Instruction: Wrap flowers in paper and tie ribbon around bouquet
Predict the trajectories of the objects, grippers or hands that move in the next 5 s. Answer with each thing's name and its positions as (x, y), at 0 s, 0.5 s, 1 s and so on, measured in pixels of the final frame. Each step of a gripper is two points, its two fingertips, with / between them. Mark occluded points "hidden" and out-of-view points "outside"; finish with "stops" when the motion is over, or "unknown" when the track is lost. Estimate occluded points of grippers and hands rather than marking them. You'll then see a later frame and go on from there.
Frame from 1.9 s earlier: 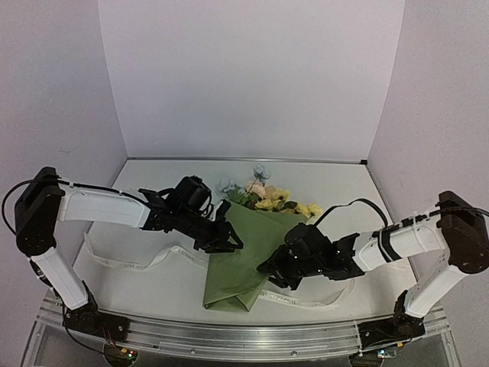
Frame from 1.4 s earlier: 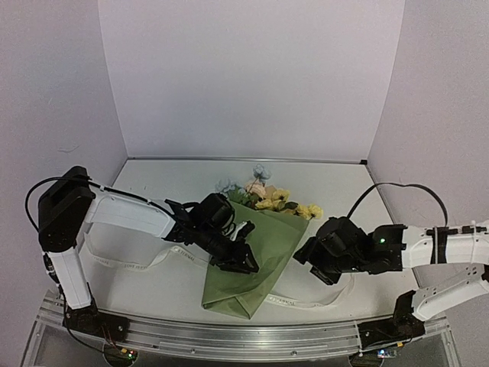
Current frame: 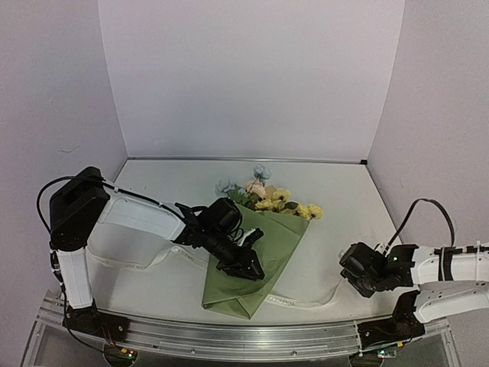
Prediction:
left gripper: (256, 280)/(264, 277) (256, 282)/(264, 279) (257, 280)/(265, 277) (258, 278)/(266, 275) (259, 276)/(267, 272) (219, 254)/(229, 248) (168, 251)/(181, 237) (159, 262)/(170, 239) (156, 265)/(166, 244) (154, 255)/(168, 234) (158, 265)/(170, 243)
right gripper: (348, 281)/(340, 272) (343, 277)/(338, 269) (342, 270)/(336, 262) (342, 261)/(334, 254) (342, 253)/(332, 247) (339, 255)/(330, 247) (338, 253)/(330, 245) stops

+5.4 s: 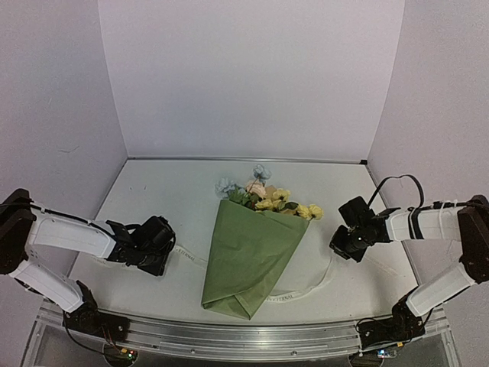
white printed ribbon: (215, 270) (215, 270) (215, 266) (215, 260) stops
left gripper: (162, 275)/(170, 252) (154, 267)/(160, 250) (155, 256)/(162, 240) (157, 242)/(164, 232) (155, 238)/(162, 232) (155, 240)/(167, 230) (166, 233)/(180, 223) (194, 240)/(204, 236) (206, 242)/(217, 236) (216, 234)/(226, 227) (195, 238)/(206, 227)
right gripper: (335, 253)/(329, 245) (335, 253)/(329, 246) (338, 248)/(332, 239) (344, 241)/(339, 232) (350, 243)/(344, 235) (342, 247)/(331, 240) (313, 246)/(301, 236) (295, 238)/(288, 231) (297, 229)/(289, 222) (306, 225)/(297, 217) (326, 231)/(315, 223)

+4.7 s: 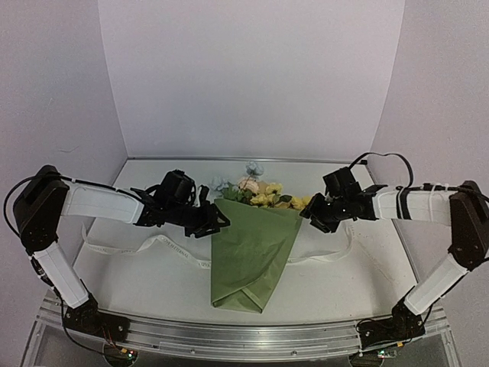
white printed ribbon: (214, 257) (214, 257) (214, 257) (214, 256) (225, 254) (250, 251) (270, 249) (279, 252) (280, 258) stops
left gripper: (219, 231)/(230, 223) (174, 245)/(184, 230) (147, 252)/(156, 233) (141, 252)/(150, 231) (157, 240)/(164, 222) (198, 216)/(202, 206) (245, 209)/(248, 205) (286, 238)/(290, 234) (273, 247)/(280, 243) (248, 247)/(257, 245) (223, 246)/(233, 246)
right gripper: (310, 223)/(300, 215) (340, 238)/(328, 230) (355, 244)/(343, 237) (353, 241)/(344, 235) (347, 236)/(339, 230) (336, 228)/(330, 223) (328, 222)/(324, 217) stops

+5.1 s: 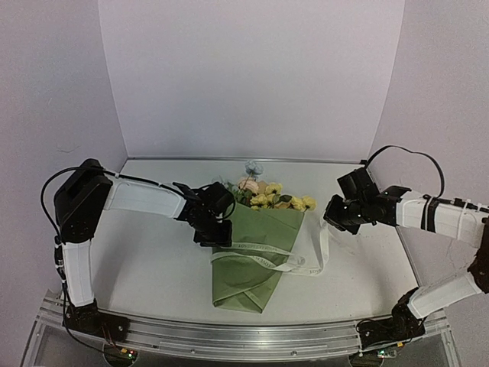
white printed ribbon: (280, 258) (284, 256) (289, 254) (278, 253) (274, 257) (273, 259) (272, 258) (271, 256) (269, 252) (267, 245) (263, 239)
left gripper: (219, 246)/(230, 246) (249, 231)/(257, 229) (279, 216)/(283, 212) (264, 231)/(272, 225) (227, 222)/(235, 214) (215, 219)/(224, 213) (230, 232)/(241, 230) (234, 234)/(244, 233) (231, 221)/(238, 221) (232, 210)/(238, 208) (228, 209)/(233, 206)
right gripper: (327, 222)/(323, 218) (327, 216)/(323, 211) (326, 209)/(322, 205) (272, 210)/(267, 207) (240, 228)/(235, 225) (252, 254)/(245, 251) (283, 277)/(271, 276) (295, 288)/(286, 287) (290, 281)/(284, 278) (281, 249)/(276, 245) (281, 226)/(275, 223)

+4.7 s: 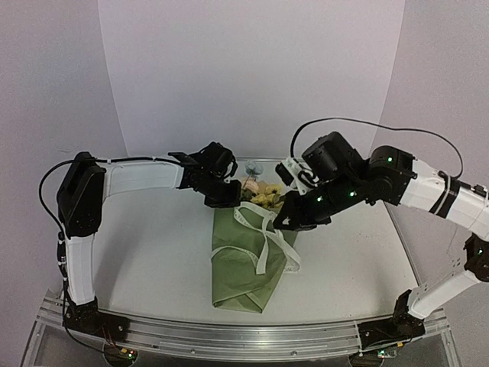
left gripper: (234, 207)/(239, 205) (223, 210)/(228, 208) (213, 213)/(219, 210) (216, 212)/(221, 209) (220, 210)/(224, 207) (220, 209)/(225, 206) (221, 209)/(225, 207) (222, 209)/(226, 206) stops
right gripper: (277, 229)/(273, 225) (284, 225)/(277, 222) (293, 222)/(282, 219) (293, 232)/(282, 228) (291, 241)/(281, 236) (291, 249)/(282, 244) (288, 252)/(279, 247) (289, 259)/(279, 253) (290, 265)/(281, 260) (291, 266)/(280, 262) (290, 267)/(277, 265)

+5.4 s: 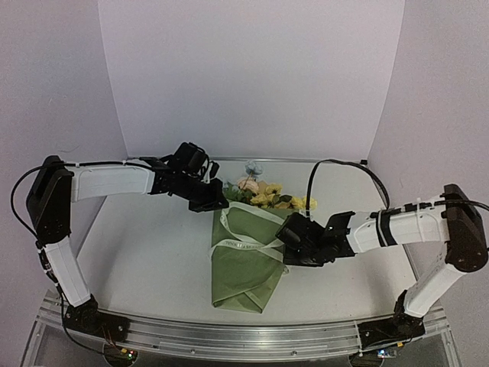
left gripper: (225, 208)/(229, 206) (224, 211)/(229, 208) (223, 211)/(228, 209) (221, 210)/(225, 208) (220, 211)/(224, 209) (224, 217)/(229, 214) (232, 224)/(237, 221) (237, 228)/(242, 226) (236, 226)/(240, 224) (235, 225)/(240, 223) (232, 222)/(237, 220)
right gripper: (293, 265)/(283, 263) (291, 279)/(282, 278) (286, 281)/(275, 279) (286, 270)/(277, 267) (291, 267)/(283, 263) (294, 269)/(286, 265) (295, 267)/(287, 264) (294, 265)/(286, 262) (288, 261)/(279, 256) (284, 259)/(274, 254) (288, 257)/(279, 253)

